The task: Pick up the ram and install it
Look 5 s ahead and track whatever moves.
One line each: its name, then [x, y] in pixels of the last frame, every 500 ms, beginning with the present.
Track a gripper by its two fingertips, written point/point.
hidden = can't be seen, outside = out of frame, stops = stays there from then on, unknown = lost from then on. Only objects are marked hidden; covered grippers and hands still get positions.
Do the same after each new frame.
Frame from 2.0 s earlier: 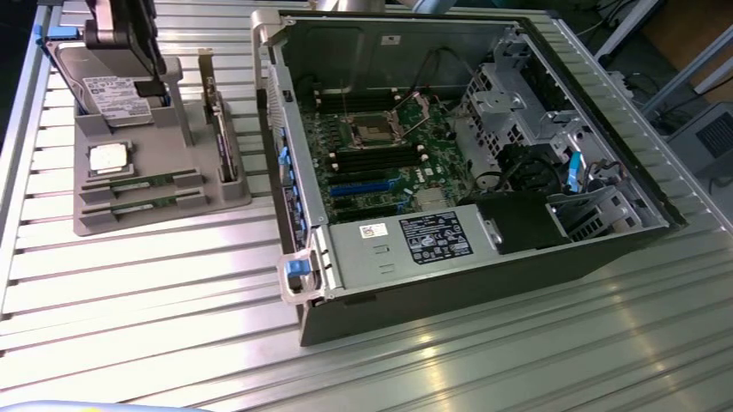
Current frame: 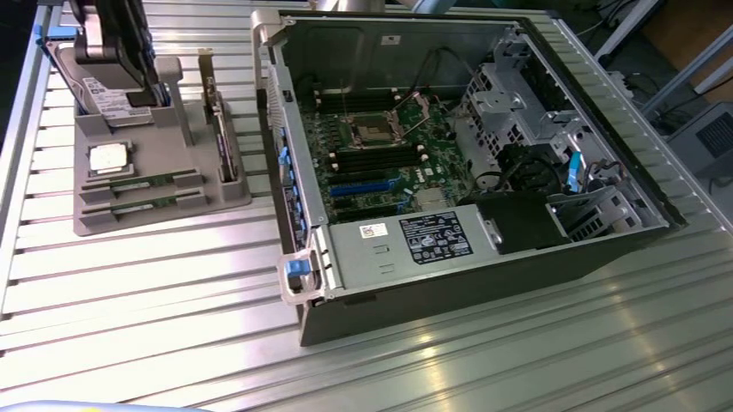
black robot gripper: [143, 106]/[142, 94] [142, 107]/[141, 95] [140, 109]/[139, 96] [138, 110]/[137, 98] [136, 113]/[135, 100] [133, 115]/[132, 103] [132, 118]/[131, 105] [131, 121]/[130, 108] [130, 122]/[129, 110] [131, 127]/[130, 114] [133, 132]/[132, 120]

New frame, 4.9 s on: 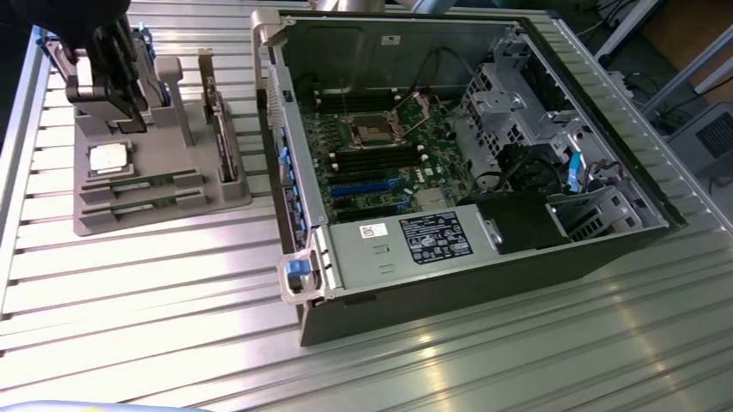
black robot gripper: [133, 132]/[132, 119] [134, 135]/[133, 122] [137, 139]/[135, 127] [139, 143]/[138, 131] [139, 146]/[138, 133] [141, 148]/[139, 136] [142, 151]/[141, 139] [143, 154]/[142, 142] [144, 157]/[143, 145] stops

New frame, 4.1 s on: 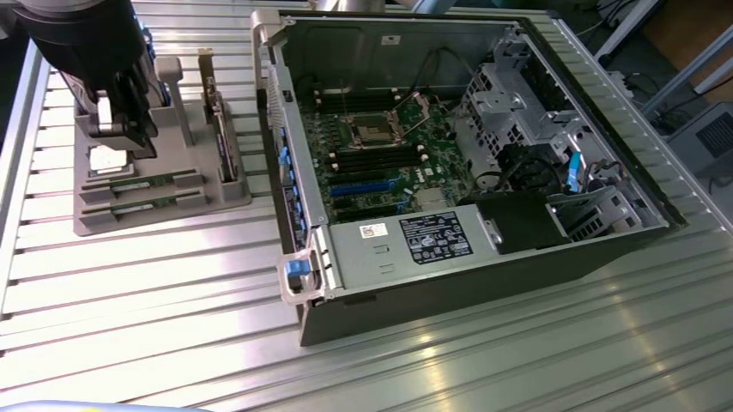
black robot gripper: [144, 158]/[143, 145] [145, 160]/[144, 147] [146, 162]/[145, 149] [148, 164]/[146, 151] [149, 166]/[148, 153] [149, 167]/[148, 155] [150, 169]/[149, 156] [150, 170]/[149, 158] stops

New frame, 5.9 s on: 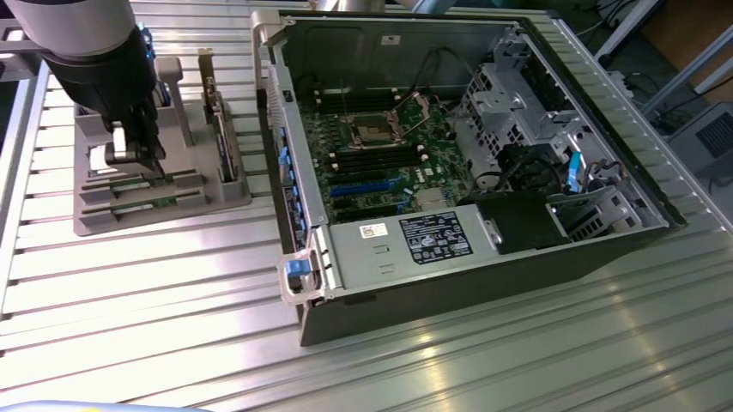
black robot gripper: [153, 179]/[152, 166] [153, 180]/[152, 167] [154, 182]/[152, 169] [154, 184]/[153, 171] [154, 185]/[153, 173] [155, 187]/[153, 175] [155, 189]/[153, 177] [153, 192]/[152, 179] [151, 195]/[149, 182] [150, 199]/[148, 187] [148, 204]/[147, 192]

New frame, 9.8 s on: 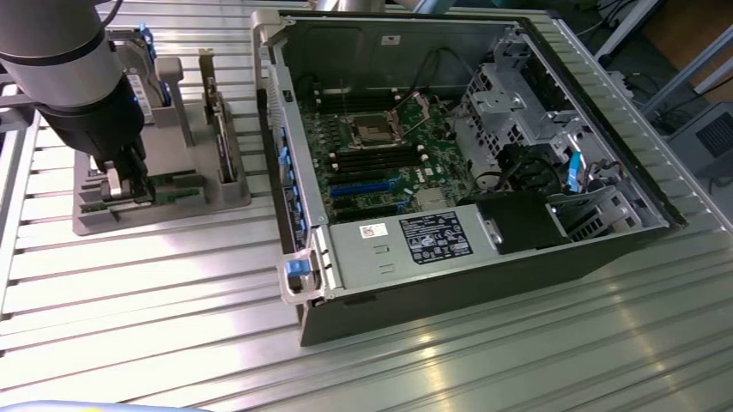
green RAM stick: [140, 201] [139, 200] [139, 199] [139, 198] [137, 196] [136, 194] [134, 193] [133, 190] [132, 188] stops
black robot gripper: [143, 201]/[143, 197] [142, 200]/[142, 195] [142, 199]/[142, 195] [142, 199]/[142, 195] [141, 197]/[141, 193] [140, 196]/[140, 191] [139, 194]/[139, 189] [137, 191]/[137, 187] stops

